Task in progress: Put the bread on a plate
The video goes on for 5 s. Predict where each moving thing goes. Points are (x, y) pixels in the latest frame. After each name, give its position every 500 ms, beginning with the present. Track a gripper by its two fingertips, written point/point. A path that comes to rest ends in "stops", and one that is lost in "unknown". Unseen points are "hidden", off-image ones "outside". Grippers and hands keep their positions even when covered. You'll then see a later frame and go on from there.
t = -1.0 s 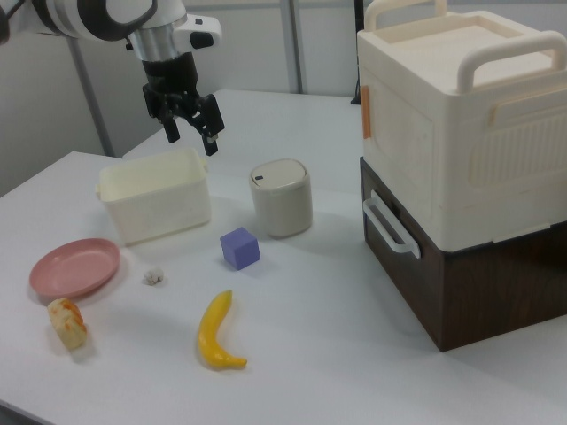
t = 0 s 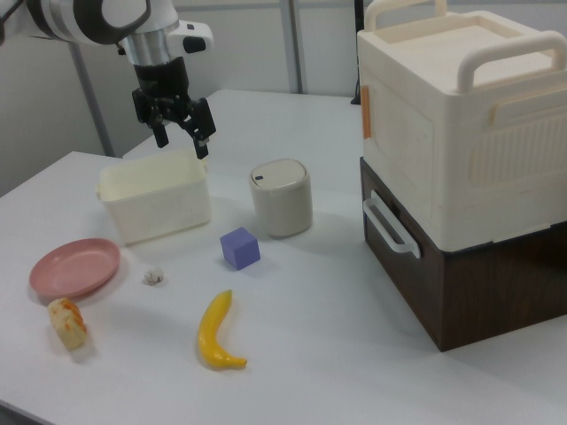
bread roll with orange top: (67, 323) (67, 323) (67, 323) (67, 323) (67, 323) (67, 323) (72, 321) (78, 294) (85, 232) (87, 251) (75, 269)
black robot gripper: (163, 145)/(202, 157) (119, 197)/(163, 198) (75, 250)/(123, 239) (40, 290)/(89, 271) (30, 299)/(74, 282) (23, 315)/(68, 297) (49, 314)/(72, 306) (72, 289)/(79, 285) (83, 231)/(89, 222) (77, 249)/(87, 244) (71, 249)/(93, 247)

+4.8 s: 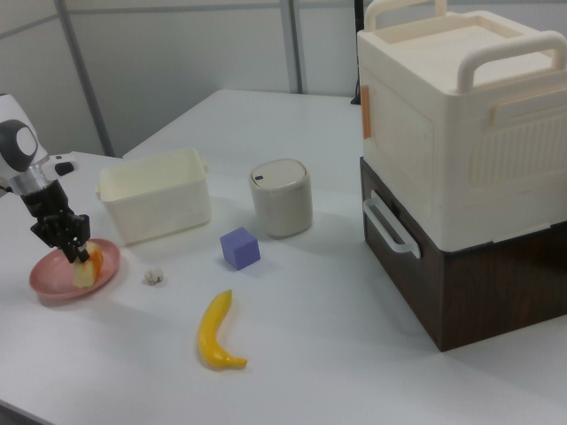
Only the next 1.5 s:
bread roll with orange top: (87, 264) (65, 275) stops
black robot gripper: (74, 261)/(85, 259) (72, 233)/(105, 231) (116, 173)/(149, 178) (150, 128)/(183, 139)

